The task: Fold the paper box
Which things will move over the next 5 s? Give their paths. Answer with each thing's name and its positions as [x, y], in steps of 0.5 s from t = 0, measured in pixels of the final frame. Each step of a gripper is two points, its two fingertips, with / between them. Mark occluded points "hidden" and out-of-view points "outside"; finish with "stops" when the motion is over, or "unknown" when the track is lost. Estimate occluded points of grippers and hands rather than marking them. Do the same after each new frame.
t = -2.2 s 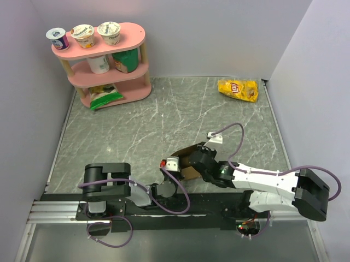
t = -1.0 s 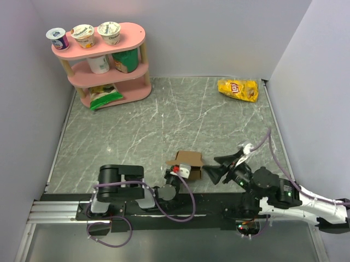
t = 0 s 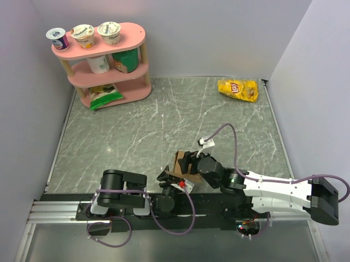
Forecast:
robot's left gripper: [169, 166]/[178, 171] [169, 162]/[185, 172] [169, 169]/[182, 184] [166, 154]/[179, 161] [174, 162]/[182, 166] [169, 155]/[182, 162] [169, 161]/[179, 167] [170, 168]/[176, 174] [170, 173]/[175, 177] [178, 172]/[183, 178] [181, 172]/[186, 177]
robot's right gripper: [179, 159]/[192, 156] [183, 156]/[198, 154] [185, 157]/[199, 155] [184, 158]/[198, 155] [186, 161]/[203, 156] [195, 161]/[211, 155] [191, 162]/[201, 158] [188, 160]/[194, 159] [188, 159]/[193, 159] [188, 156]/[192, 156] [186, 155]/[190, 154]

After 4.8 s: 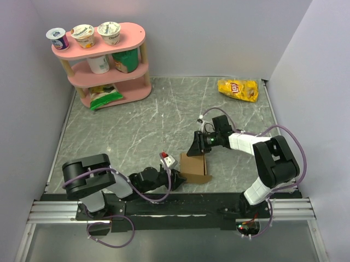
brown cardboard box: [194, 168] [192, 168] [189, 165] [186, 164] [183, 165] [178, 161] [174, 157] [173, 154] [175, 154] [177, 153] [180, 151]
robot's left gripper: [181, 173]/[186, 178] [177, 173]/[183, 178] [174, 173]/[180, 178] [171, 171]/[176, 177] [170, 171]/[176, 176] [165, 170]/[173, 177] [155, 158]/[167, 167] [155, 144]/[168, 148] [161, 136]/[172, 140] [170, 138]/[176, 141] [173, 137]/[178, 140]
robot's right gripper: [187, 155]/[190, 154] [186, 157]/[190, 157] [188, 153]/[199, 145] [182, 170]/[191, 154] [182, 171]/[187, 153] [178, 168]/[181, 151] [174, 164]/[176, 150] [177, 165]/[184, 147] [179, 161]/[190, 149] [183, 163]/[197, 157] [188, 153]/[203, 147]

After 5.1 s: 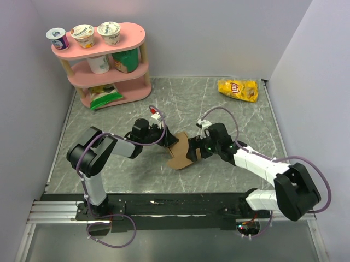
robot's left gripper: [173, 137]/[178, 140] [173, 137]/[178, 140] [174, 138]/[178, 142] [164, 130]/[176, 135] [159, 154]/[171, 156] [161, 162]/[170, 162] [161, 161]/[169, 161] [167, 161]/[174, 162] [172, 162]/[178, 164] [175, 163]/[178, 164] [169, 163]/[178, 167]
robot's right gripper: [187, 156]/[200, 150] [188, 158]/[195, 155] [188, 160]/[189, 159] [186, 160]/[187, 160] [187, 158]/[187, 158] [187, 156]/[188, 156] [188, 158]/[188, 158] stops

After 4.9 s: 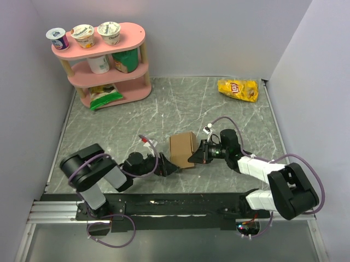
brown cardboard box: [183, 150] [188, 148] [195, 152] [196, 158] [196, 164] [196, 171] [194, 166] [194, 169] [194, 180] stops
robot's left gripper: [171, 164]/[179, 167] [155, 151]/[166, 158] [157, 157]/[170, 169] [167, 161]/[178, 178] [171, 158]/[182, 177] [181, 165]/[188, 187] [177, 161]/[186, 182] [176, 163]/[184, 183] [174, 176]/[182, 195] [173, 180]/[181, 199] [176, 183]/[181, 203]
robot's right gripper: [188, 159]/[188, 159] [194, 157]/[194, 157] [202, 159]/[202, 159] [205, 162]/[205, 162] [205, 165]/[205, 165] [207, 165]/[207, 165] [207, 169]/[207, 169] [206, 176]/[206, 176] [205, 184]/[205, 184] [204, 191]/[204, 191] [205, 182]/[213, 194]

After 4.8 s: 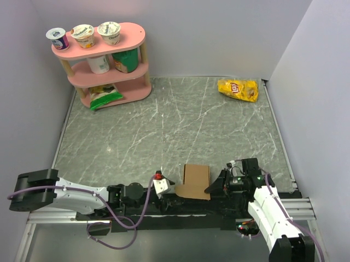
brown cardboard box: [195, 182] [194, 182] [194, 182] [191, 176] [190, 175] [191, 172] [192, 170] [191, 171] [185, 170] [172, 160] [166, 158]
robot's left gripper: [175, 183]/[181, 203] [170, 171]/[177, 189] [165, 164]/[174, 177] [164, 163]/[173, 176] [162, 156]/[171, 168] [174, 152]/[181, 159] [177, 163]/[183, 166] [186, 166]/[190, 166] [181, 168]/[185, 164] [167, 163]/[166, 153] [161, 162]/[159, 152]
robot's right gripper: [204, 190]/[206, 195] [207, 177]/[218, 187] [202, 175]/[212, 183] [200, 179]/[203, 181] [201, 179]/[201, 179] [203, 172]/[203, 172] [205, 170]/[205, 170] [205, 172]/[205, 172] [203, 159]/[215, 156] [200, 155]/[211, 141] [186, 170]/[194, 149]

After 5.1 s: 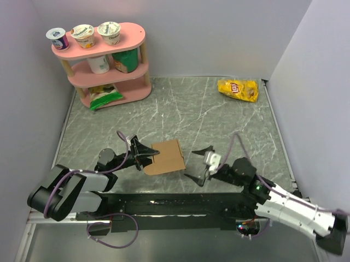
brown cardboard box: [166, 158] [167, 162] [168, 168] [168, 170] [178, 161] [186, 151] [187, 153] [187, 155] [183, 154] [177, 151] [177, 152]
robot's left gripper: [162, 162]/[159, 152] [163, 166]/[161, 156] [165, 172]/[163, 162] [165, 174]/[163, 159] [140, 130]/[140, 120] [144, 138]/[153, 149] [165, 146]/[170, 163] [179, 151]/[181, 168] [177, 151]/[180, 164] [170, 148]/[174, 162] [170, 149]/[174, 163]
robot's right gripper: [184, 173]/[191, 153] [181, 169]/[190, 150] [176, 176]/[181, 160] [177, 178]/[181, 164] [183, 170]/[190, 156] [191, 161]/[197, 149] [192, 167]/[193, 155] [192, 171]/[192, 159] [194, 167]/[199, 151] [203, 145]/[213, 134] [196, 140]/[202, 136]

